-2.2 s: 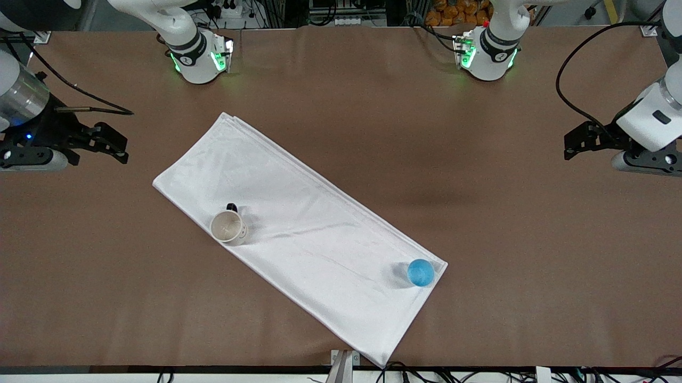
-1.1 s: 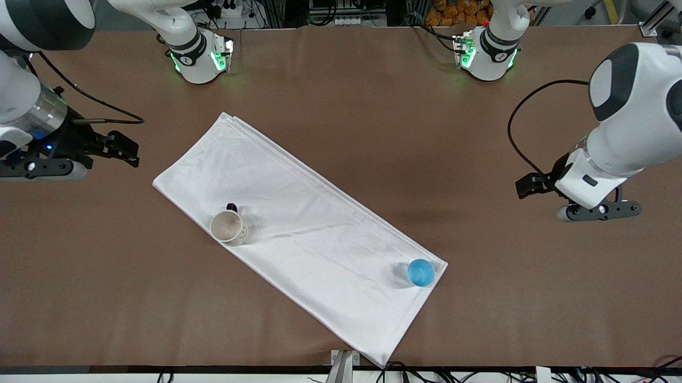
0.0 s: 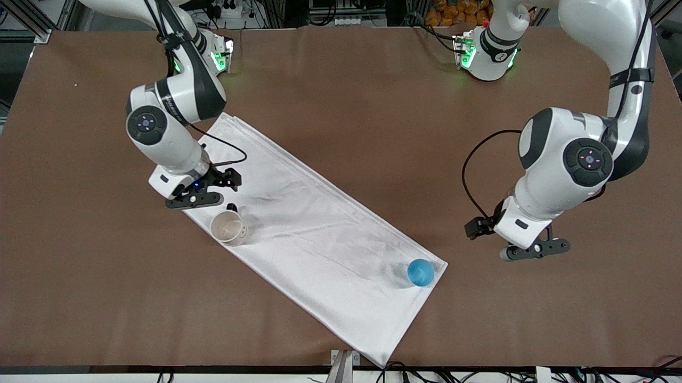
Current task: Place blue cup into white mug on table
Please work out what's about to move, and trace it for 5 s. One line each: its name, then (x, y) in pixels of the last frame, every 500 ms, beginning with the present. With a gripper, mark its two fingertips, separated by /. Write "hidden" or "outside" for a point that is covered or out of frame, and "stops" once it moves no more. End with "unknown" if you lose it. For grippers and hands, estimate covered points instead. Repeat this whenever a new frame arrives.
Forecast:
white mug: (229, 226) (229, 226) (229, 226) (230, 227) (233, 229) (244, 229) (270, 219) (307, 198) (348, 179) (373, 174) (383, 176)
blue cup: (421, 272) (421, 272) (421, 272) (421, 272) (421, 272) (423, 268) (428, 257) (434, 231) (445, 196) (454, 179) (462, 172)
robot's left gripper: (472, 237)/(506, 231) (449, 253)/(478, 243) (428, 259)/(455, 250) (427, 265)/(453, 256) (425, 268)/(449, 259) (428, 264)/(434, 261) (437, 258)/(438, 258) (443, 232)/(444, 232) (458, 192)/(459, 192) (463, 177)/(465, 177) (486, 168)/(487, 168)
robot's right gripper: (202, 193)/(234, 189) (217, 201)/(246, 197) (218, 206)/(245, 203) (222, 212)/(237, 211) (227, 215)/(233, 215) (245, 209)/(252, 209) (263, 202)/(270, 203) (306, 178)/(313, 179) (350, 158)/(356, 159) (374, 157)/(380, 157) (383, 165)/(389, 165)

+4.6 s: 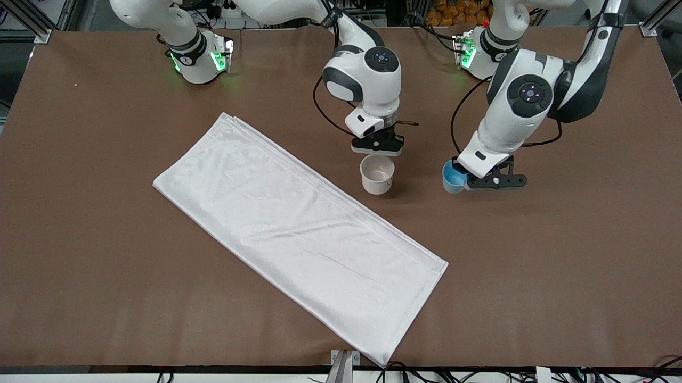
white mug: (377, 173) (384, 177) (390, 180) stops
blue cup: (455, 177) (464, 171) (471, 166) (467, 165) (449, 169) (424, 171) (405, 171) (393, 175) (390, 181) stops
robot's left gripper: (468, 175)/(470, 175) (486, 167)/(488, 167) (484, 165)/(486, 165) (481, 165)/(483, 165) (462, 169)/(464, 169) (439, 173)/(440, 173) (414, 166)/(416, 166) (403, 173)/(405, 173) (400, 177)/(401, 177) (395, 178)/(403, 177) (396, 183)/(424, 182)
robot's right gripper: (376, 158)/(382, 158) (385, 166)/(391, 167) (387, 165)/(393, 166) (383, 165)/(402, 167) (362, 160)/(394, 163) (296, 151)/(336, 154) (179, 138)/(226, 141) (72, 153)/(121, 155) (51, 173)/(96, 173) (52, 169)/(96, 170) (42, 169)/(86, 171)

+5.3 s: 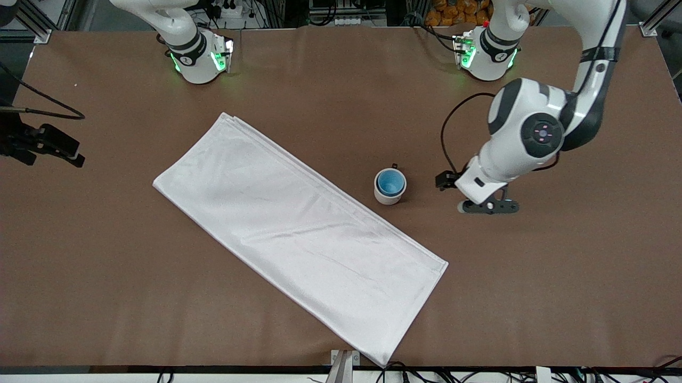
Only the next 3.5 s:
robot's left gripper: (441, 188)/(473, 188) (504, 176)/(539, 178) (511, 142)/(547, 144) (551, 144)/(591, 143) (575, 116)/(620, 117) (578, 107)/(624, 108) stops
robot's right gripper: (36, 161)/(81, 163) (28, 149)/(74, 151) (28, 148)/(74, 151) (29, 148)/(76, 150) stops

